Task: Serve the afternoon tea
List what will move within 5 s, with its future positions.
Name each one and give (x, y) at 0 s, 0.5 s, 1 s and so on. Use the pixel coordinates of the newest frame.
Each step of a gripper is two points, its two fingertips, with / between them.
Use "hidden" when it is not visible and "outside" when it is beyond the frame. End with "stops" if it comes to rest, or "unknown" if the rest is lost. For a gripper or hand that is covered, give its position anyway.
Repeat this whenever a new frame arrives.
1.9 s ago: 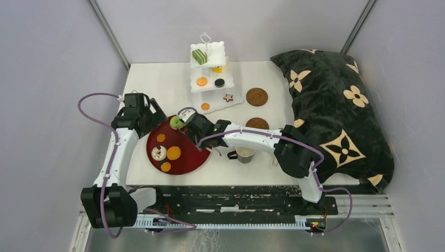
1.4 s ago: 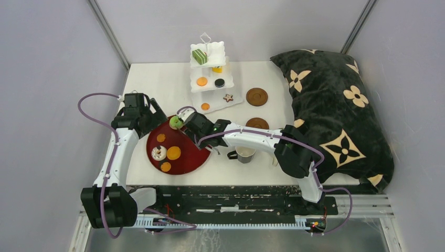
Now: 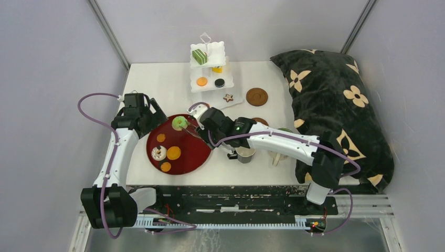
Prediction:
green donut: (179, 123) (190, 110) (221, 63) (221, 52) (220, 45) (216, 46) (216, 48) (216, 50) stops
metal tongs: (207, 138) (217, 125) (241, 87) (241, 78) (239, 72) (237, 71) (236, 71) (236, 72) (237, 73) (241, 75) (244, 91)
robot's left gripper: (148, 131)/(165, 119) (144, 127)/(161, 115) (145, 127)/(162, 115) (147, 126)/(163, 114) (146, 123)/(162, 111) (145, 123)/(161, 111) (145, 123)/(161, 111) (145, 123)/(161, 111) stops
robot's right gripper: (207, 142)/(211, 137) (224, 132)/(229, 126) (248, 97)/(254, 93) (243, 76)/(249, 72) (240, 74)/(246, 70) (236, 74)/(242, 71) (235, 75)/(242, 71) (234, 75)/(243, 70) (234, 75)/(243, 70) (239, 74)/(247, 69) (246, 95)/(253, 90)

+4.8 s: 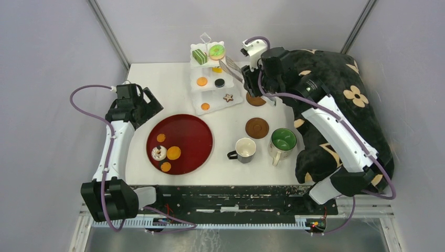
green donut: (217, 52) (217, 52) (217, 52) (217, 52) (217, 52) (217, 52) (216, 49) (211, 47) (203, 47) stops
metal tongs: (247, 81) (237, 110) (243, 114) (242, 115) (240, 114) (240, 114) (239, 115) (240, 116) (242, 119) (244, 124) (247, 126)
robot's left gripper: (145, 120)/(161, 108) (146, 121)/(162, 109) (157, 75)/(175, 66) (182, 29)/(197, 30) (197, 32)/(208, 38) (207, 38)/(214, 43) (209, 39)/(212, 41) (206, 41)/(206, 41) (200, 42)/(201, 42) (200, 42)/(200, 42) (195, 44)/(206, 41)
robot's right gripper: (245, 85)/(252, 81) (238, 115)/(243, 109) (241, 118)/(247, 113) (240, 120)/(246, 115) (238, 118)/(244, 114) (238, 118)/(244, 114) (238, 118)/(244, 114) (238, 119)/(244, 115) (240, 123)/(246, 119) (242, 127)/(248, 123) (245, 129)/(250, 126)

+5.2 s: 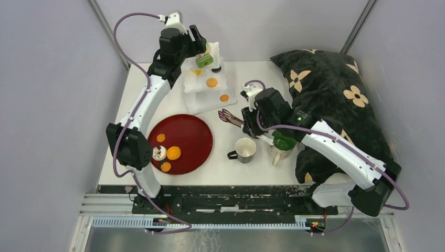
metal tongs: (246, 127) (225, 140) (209, 149) (202, 152) (200, 151) (196, 153) (198, 149) (220, 124) (224, 115) (222, 114) (220, 112)
orange tart: (174, 152) (174, 152) (173, 153) (171, 154) (170, 153) (170, 153) (173, 147) (199, 114) (207, 104) (206, 103) (205, 101)
robot's left gripper: (190, 43)/(206, 40) (164, 72)/(185, 66) (145, 110)/(166, 101) (133, 113)/(155, 103) (131, 114)/(153, 103) (131, 114)/(152, 103) (130, 114)/(152, 103) (128, 114)/(149, 102) (123, 114)/(144, 102) stops
robot's right gripper: (244, 130)/(249, 127) (222, 146)/(227, 140) (209, 152)/(214, 146) (201, 157)/(207, 152) (199, 155)/(205, 151) (194, 156)/(200, 152) (199, 154)/(199, 154) (223, 121)/(225, 121) (224, 116)/(226, 116) (220, 114)/(222, 115) (219, 113)/(221, 113)

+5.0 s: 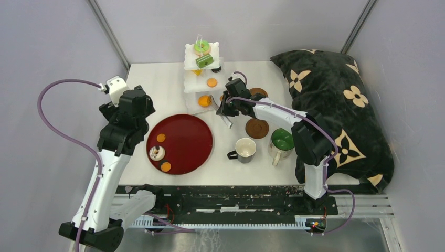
metal tongs: (220, 112) (220, 111) (224, 111) (243, 109) (261, 100) (269, 96) (276, 93) stops
robot's left gripper: (119, 115)/(141, 103) (120, 115)/(142, 103) (119, 114)/(141, 102) (119, 113)/(142, 101) (119, 112)/(141, 100) (118, 113)/(140, 101) (117, 114)/(140, 101) (118, 114)/(141, 101) (122, 113)/(145, 102) (131, 113)/(154, 103) (129, 115)/(151, 105)
robot's right gripper: (218, 113)/(220, 113) (216, 112)/(221, 113) (220, 110)/(226, 111) (242, 116)/(245, 116) (258, 98)/(262, 98) (263, 89)/(266, 89) (274, 90)/(277, 89) (275, 91)/(284, 88) (271, 83)/(289, 79) (257, 99)/(266, 99) (260, 93)/(262, 93)

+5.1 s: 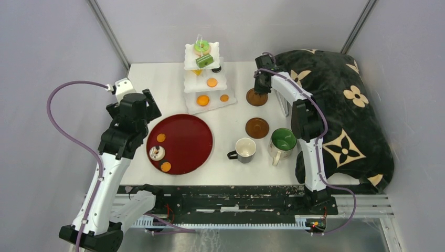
brown wooden coaster: (257, 97) (254, 106) (234, 120) (230, 123) stops
black mug with white interior: (244, 150) (244, 150) (244, 150) (244, 150) (244, 150) (244, 150) (244, 150) (243, 148) (235, 135) (231, 119) (231, 117)
robot's left gripper: (128, 116)/(151, 106) (125, 118)/(147, 107) (124, 120)/(146, 109) (124, 119)/(146, 108) (175, 125)/(195, 126) (217, 143)/(232, 156) (228, 147)/(239, 160) (234, 154)/(236, 156) (225, 142)/(228, 144) (224, 126)/(227, 127) (226, 126)/(229, 127)
robot's right gripper: (257, 94)/(260, 94) (252, 108)/(254, 108) (229, 123)/(231, 123) (236, 101)/(244, 99) (269, 112)/(283, 111) (274, 100)/(291, 101) (275, 101)/(292, 102) (275, 102)/(292, 103) (277, 102)/(294, 102) (281, 102)/(298, 102) (281, 102)/(298, 102)

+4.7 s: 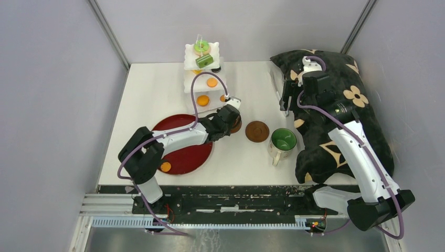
cream mug with green interior: (282, 144) (282, 144) (282, 144) (282, 144) (282, 144) (283, 144) (277, 135) (263, 120) (261, 124) stops
robot's left gripper: (224, 125)/(227, 126) (227, 127)/(230, 127) (224, 121)/(238, 125) (217, 113)/(236, 117) (201, 109)/(222, 112) (200, 114)/(221, 116) (199, 114)/(220, 116) (164, 111)/(185, 107) (162, 116)/(183, 112) stops
robot's right gripper: (281, 102)/(298, 102) (281, 102)/(298, 102) (281, 106)/(300, 107) (287, 127)/(308, 130) (275, 153)/(294, 157) (275, 155)/(282, 157) (280, 150)/(282, 150) (262, 133)/(265, 133) (262, 137)/(264, 137) stops

